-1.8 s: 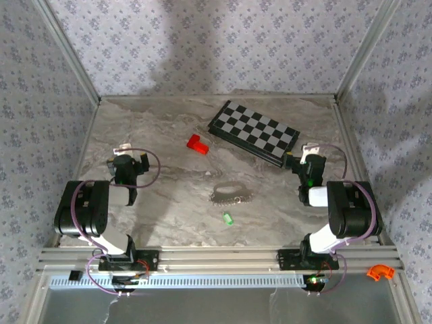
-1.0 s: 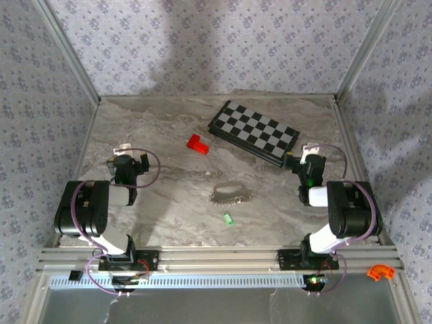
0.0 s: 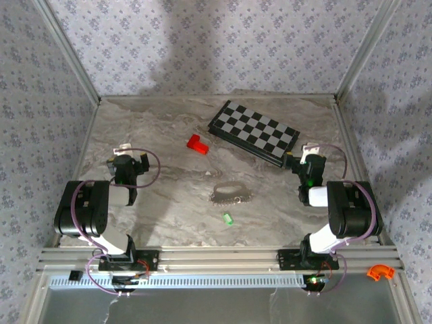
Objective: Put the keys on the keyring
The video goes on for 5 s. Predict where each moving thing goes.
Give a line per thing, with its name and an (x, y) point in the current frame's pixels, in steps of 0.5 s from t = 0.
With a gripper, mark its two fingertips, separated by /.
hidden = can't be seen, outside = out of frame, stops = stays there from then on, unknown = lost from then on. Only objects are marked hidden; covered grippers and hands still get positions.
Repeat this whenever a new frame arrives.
robot's left gripper: (116, 159)/(139, 154) (116, 159)/(139, 154) (116, 159)/(139, 154) (115, 155)/(138, 150) (117, 152)/(141, 145) (130, 164)/(153, 156) (148, 171)/(171, 167) (162, 173)/(185, 171) (171, 175)/(194, 174) (179, 176)/(202, 177) (184, 179)/(207, 181)
robot's right gripper: (291, 153)/(314, 156) (291, 153)/(314, 156) (291, 153)/(314, 156) (292, 148)/(316, 151) (289, 145)/(314, 150) (277, 158)/(302, 161) (264, 165)/(289, 164) (256, 173)/(281, 170) (255, 180)/(279, 176) (253, 182)/(277, 179) (253, 185)/(276, 183)

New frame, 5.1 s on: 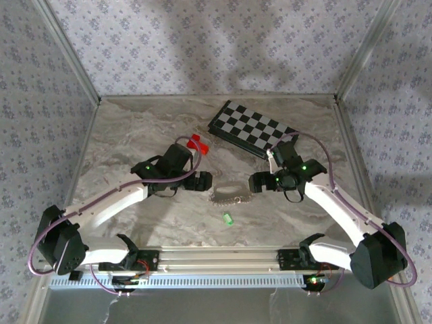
robot's left gripper: (185, 179)/(208, 181) (188, 181)/(209, 183) (192, 182)/(209, 183) (197, 186)/(209, 187) (188, 189)/(197, 188) (181, 189)/(189, 186) stops
robot's right gripper: (253, 186)/(276, 184) (253, 187)/(276, 186) (253, 189)/(276, 189) (252, 189)/(273, 190) (236, 187)/(252, 186) (216, 187)/(225, 185) (210, 190)/(216, 189) (210, 193)/(215, 192) (210, 195)/(214, 193) stops

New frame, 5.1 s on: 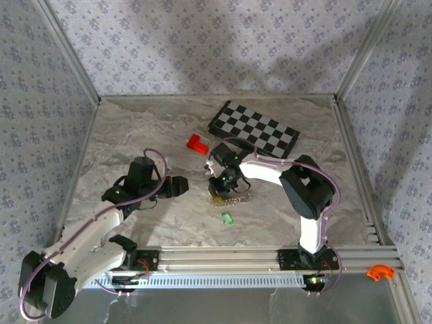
metal keyring plate with small rings: (231, 194) (216, 191) (214, 185) (222, 175) (223, 174) (214, 177) (212, 178) (216, 179) (218, 190) (215, 193) (213, 187)
robot's left gripper: (181, 185)/(189, 184) (182, 173)/(189, 174) (194, 158)/(197, 163) (206, 156)/(208, 163) (211, 156)/(212, 162) (216, 156)/(216, 156) (216, 159)/(216, 159) (213, 167)/(213, 167) (212, 175)/(212, 175) stops
robot's right gripper: (212, 195)/(212, 195) (210, 185)/(210, 185) (210, 174)/(210, 174) (215, 160)/(216, 160) (218, 156)/(218, 156) (219, 157)/(219, 157) (221, 162)/(221, 155) (230, 169)/(232, 156) (222, 174)/(225, 159) (217, 179)/(218, 168) (217, 179)/(217, 174)

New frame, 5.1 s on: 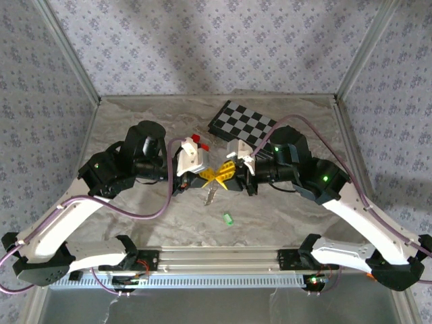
metal keyring plate with small rings: (213, 186) (214, 184) (221, 184) (222, 182) (223, 184) (222, 183) (218, 183) (219, 187) stops
robot's left gripper: (213, 176)/(213, 176) (214, 174)/(214, 176) (204, 168)/(205, 177) (212, 160)/(212, 169) (217, 161)/(217, 168) (219, 163)/(219, 165) (218, 167)/(218, 167) (218, 172)/(218, 172) (219, 173)/(219, 173) (218, 174)/(218, 174) (219, 169)/(219, 176)
robot's right gripper: (217, 179)/(217, 175) (217, 177)/(217, 177) (222, 171)/(222, 171) (222, 167)/(222, 167) (221, 167)/(221, 167) (222, 167)/(222, 167) (223, 172)/(224, 161) (226, 177)/(227, 166) (222, 180)/(223, 170) (221, 177)/(222, 173) (222, 174)/(222, 174)

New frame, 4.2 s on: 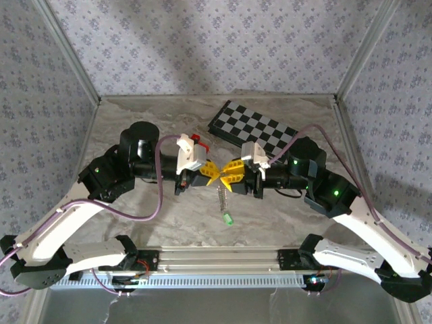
robot's left gripper: (219, 173)/(219, 173) (219, 174)/(219, 174) (216, 169)/(216, 176) (216, 164)/(216, 171) (221, 163)/(221, 171) (221, 166)/(221, 166) (219, 170)/(219, 171) (220, 170)/(220, 171) (220, 169)/(220, 169) (217, 165)/(218, 173) (218, 166)/(218, 173)
robot's right gripper: (221, 179)/(222, 172) (221, 176)/(222, 174) (223, 173)/(223, 173) (225, 168)/(225, 168) (224, 168)/(224, 167) (224, 169)/(224, 168) (227, 172)/(229, 160) (224, 174)/(226, 163) (223, 170)/(223, 170) stops

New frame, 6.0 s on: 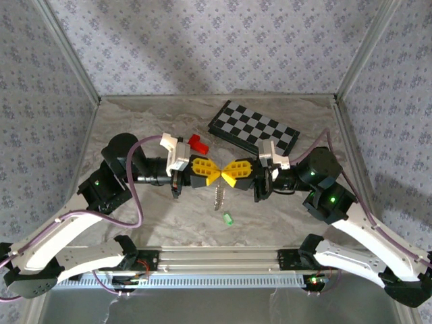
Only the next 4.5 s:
metal keyring plate with small rings: (220, 188) (219, 184) (211, 188) (205, 196) (201, 200) (198, 205) stops
robot's left gripper: (219, 171)/(219, 171) (219, 169)/(219, 169) (206, 174)/(206, 174) (206, 185)/(206, 185) (199, 190)/(199, 190) (196, 194)/(196, 194) stops
robot's right gripper: (223, 173)/(223, 173) (223, 179)/(224, 165) (225, 180)/(237, 155) (236, 193)/(257, 188) (229, 204)/(249, 200) (220, 211)/(233, 205) (218, 213)/(228, 209) (218, 213)/(225, 210) (221, 213)/(225, 211) (223, 213)/(224, 212)

